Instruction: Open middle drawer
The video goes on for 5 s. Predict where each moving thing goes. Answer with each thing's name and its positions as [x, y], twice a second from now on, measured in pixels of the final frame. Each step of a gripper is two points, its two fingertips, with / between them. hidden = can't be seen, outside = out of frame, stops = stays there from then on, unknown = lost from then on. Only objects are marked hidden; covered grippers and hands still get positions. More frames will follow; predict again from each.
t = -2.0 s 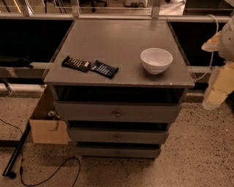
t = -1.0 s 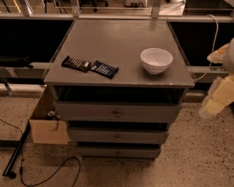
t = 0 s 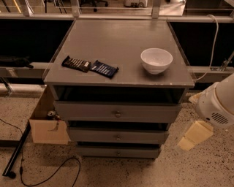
robot gripper: [180, 150]/[190, 99] [170, 158]/[179, 109] [159, 166]/[170, 119] [153, 165]/[165, 122] [150, 164]/[159, 123] [147, 163]/[154, 123] [146, 163]/[152, 123] [144, 160]/[152, 121] [143, 155]/[153, 118] [141, 156]/[151, 119] [140, 160]/[149, 123]

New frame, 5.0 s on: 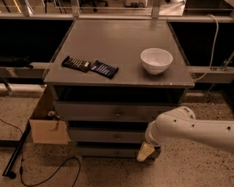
robot gripper: [140, 160]/[149, 123] [141, 163]/[149, 129] [141, 164]/[149, 130] [138, 165]/[147, 131] [138, 165]/[147, 131] [139, 161]/[148, 128] [141, 157]/[150, 125] [142, 156]/[150, 124] [141, 155]/[146, 124] [139, 154]/[143, 124] [139, 154]/[143, 124]

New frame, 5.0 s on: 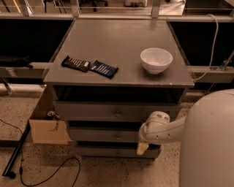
gray wooden drawer: [118, 133] [118, 133] [118, 133] [118, 133] [118, 133] [118, 133] [118, 133] [118, 135] [118, 138] [117, 141] [117, 141]
robot gripper: [139, 154]/[143, 124] [139, 156]/[142, 125] [138, 160]/[141, 128] [138, 160]/[141, 128] [139, 160]/[141, 128] [139, 157]/[141, 128] [140, 150]/[141, 130] [142, 143]/[142, 134] [143, 146]/[143, 138] [144, 148]/[144, 141] [144, 148]/[144, 141]

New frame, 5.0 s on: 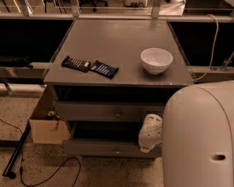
gray wooden drawer: [117, 141] [117, 141] [117, 141] [117, 143] [117, 145] [117, 145] [117, 145] [117, 146] [117, 147] [117, 148] [116, 149]
robot gripper: [144, 148]/[144, 141] [143, 154]/[144, 139] [144, 153]/[144, 140] [145, 155]/[146, 145] [146, 160]/[147, 148] [146, 161]/[147, 148] [146, 161]/[147, 148] [146, 163]/[147, 150] [145, 166]/[148, 151] [145, 168]/[148, 153] [146, 169]/[148, 154]

